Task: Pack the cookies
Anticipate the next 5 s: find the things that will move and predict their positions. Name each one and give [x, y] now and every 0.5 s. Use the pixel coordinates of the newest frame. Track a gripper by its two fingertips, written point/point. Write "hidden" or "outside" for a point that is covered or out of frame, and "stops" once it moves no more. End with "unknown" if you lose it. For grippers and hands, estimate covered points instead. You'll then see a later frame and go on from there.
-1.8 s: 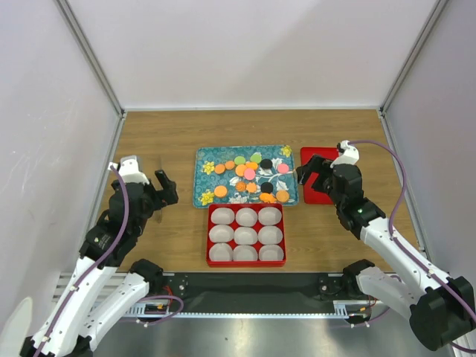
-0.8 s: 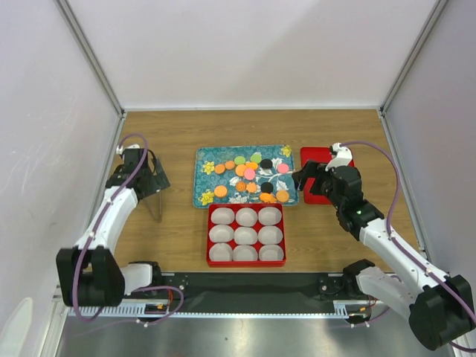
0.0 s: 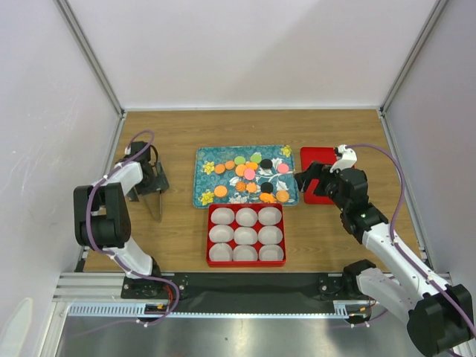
metal tongs: [150, 187] [150, 187] [150, 185] [151, 184] [151, 183] [152, 183] [156, 185] [159, 176] [173, 168] [193, 171] [207, 175]
robot's left gripper: [138, 200]/[161, 192] [143, 199]/[161, 192] [146, 194]/[163, 187] [144, 194]/[164, 186] [144, 193]/[164, 187] [145, 194]/[164, 187] [151, 192]/[164, 188] [151, 181]/[166, 176] [158, 174]/[173, 170] [186, 176]/[199, 176] [198, 180]/[212, 181]

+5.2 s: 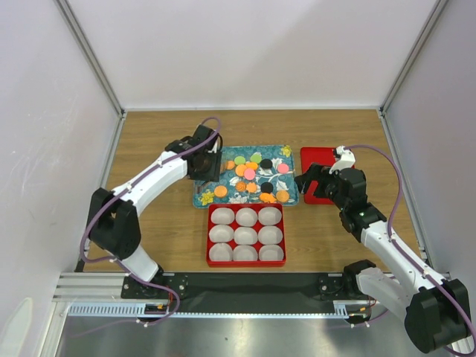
metal tongs: [211, 176] [213, 178] [212, 178] [212, 178] [212, 178] [211, 178] [210, 176] [219, 182] [231, 193] [247, 217] [254, 223]
round orange cookie: [219, 169] [219, 169] [219, 169] [219, 169] [219, 169] [219, 169] [219, 167] [231, 170] [247, 177] [266, 204] [271, 212]
robot's left gripper: [202, 179]/[216, 180] [202, 180]/[215, 181] [202, 180]/[215, 181] [201, 181]/[214, 182] [201, 181]/[214, 182] [203, 181]/[213, 182] [203, 180]/[213, 181] [202, 176]/[211, 178] [222, 196]/[232, 199] [238, 218]/[247, 223] [244, 223]/[254, 228]

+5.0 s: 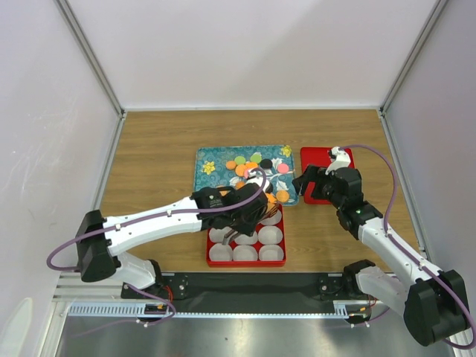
metal tongs: [254, 223] [255, 225] [250, 215] [241, 201] [230, 186] [221, 174] [220, 171] [219, 167] [220, 175] [226, 204] [228, 221]
swirled orange cookie: [231, 165] [231, 165] [231, 165] hidden hidden hidden hidden hidden hidden [242, 188] [243, 206]
robot's left gripper: [244, 223]/[254, 228] [243, 224]/[255, 230] [240, 223]/[251, 228] [218, 189]/[231, 192] [211, 179]/[225, 182] [211, 177]/[224, 180] [211, 176]/[222, 178] [214, 174]/[222, 176] [212, 176]/[220, 177] [219, 209]/[228, 213] [220, 222]/[228, 226]

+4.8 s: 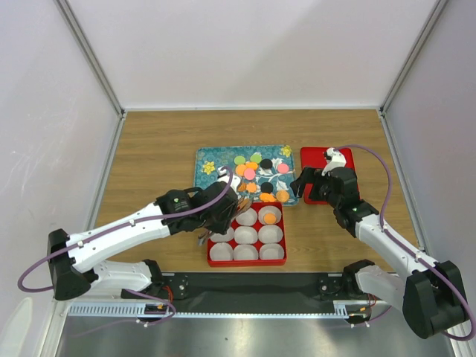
metal tongs: [227, 219] [229, 223] [232, 212] [233, 184] [236, 179] [238, 181] [240, 182] stops
swirled orange cookie: [243, 204] [244, 211] [242, 214] stops
robot's left gripper: [220, 221]/[228, 225] [219, 223]/[230, 228] [222, 218]/[234, 224] [221, 183]/[233, 187] [228, 182]/[241, 188] [231, 182]/[243, 187] [232, 183]/[243, 188] [235, 185]/[243, 189] stops

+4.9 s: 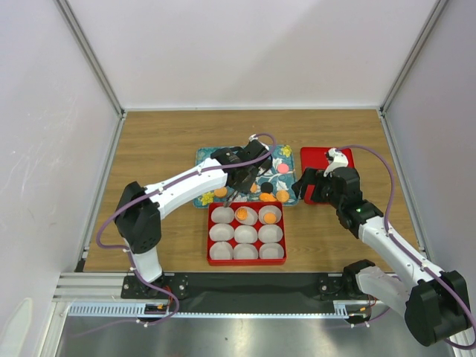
metal tongs: [241, 184] [240, 184] [240, 185] [237, 183] [220, 186] [207, 208] [204, 221] [205, 224] [204, 227] [205, 227] [207, 219]
round pink cookie: hidden hidden hidden hidden [229, 168] [223, 190] [221, 203] [221, 206] [220, 209] [221, 213] [221, 214]
robot's left gripper: [238, 186]/[243, 189] [238, 187]/[244, 190] [237, 187]/[244, 191] [236, 188]/[241, 190] [221, 184]/[225, 186] [197, 213]/[201, 215] [199, 224]/[204, 226] [200, 226]/[205, 228] [199, 229]/[204, 232] [197, 229]/[206, 234] [198, 222]/[209, 227]

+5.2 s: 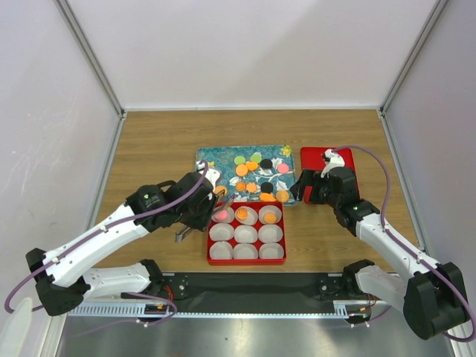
metal tongs: [207, 215] [227, 177] [231, 175] [231, 175] [229, 175] [235, 192] [242, 212] [249, 233] [251, 241] [252, 242] [244, 230]
large round orange cookie: [241, 170] [241, 170] hidden hidden [239, 166] [251, 179] [260, 199] [268, 221] [270, 229] [269, 234] [269, 235]
robot's left gripper: [199, 217]/[209, 221] [218, 183]/[231, 188] [221, 177]/[235, 182] [222, 178]/[234, 182] [222, 180]/[231, 183] [223, 186]/[232, 190] [233, 232]/[241, 238] [240, 238]/[248, 245] [241, 241]/[250, 248] [239, 240]/[252, 250] [235, 235]/[245, 242]

